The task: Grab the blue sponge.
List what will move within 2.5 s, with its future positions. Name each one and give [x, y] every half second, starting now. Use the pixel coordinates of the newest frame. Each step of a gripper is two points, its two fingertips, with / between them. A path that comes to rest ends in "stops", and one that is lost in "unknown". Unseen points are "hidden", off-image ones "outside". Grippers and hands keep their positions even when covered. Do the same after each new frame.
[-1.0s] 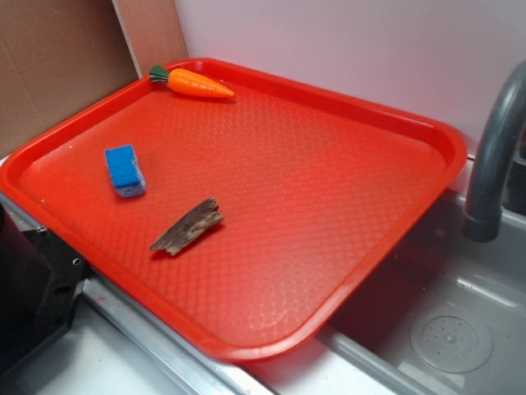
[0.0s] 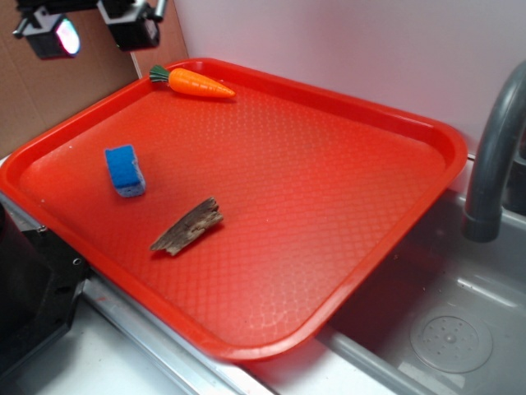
blue sponge: [125, 171] [125, 171] [128, 170] [127, 160] [89, 118] [84, 51]
robot's right gripper: [75, 54]/[138, 49] [50, 106]/[112, 76] [76, 154]/[136, 136] [124, 181]/[168, 173] [93, 160]/[135, 151] [88, 52]/[131, 53]

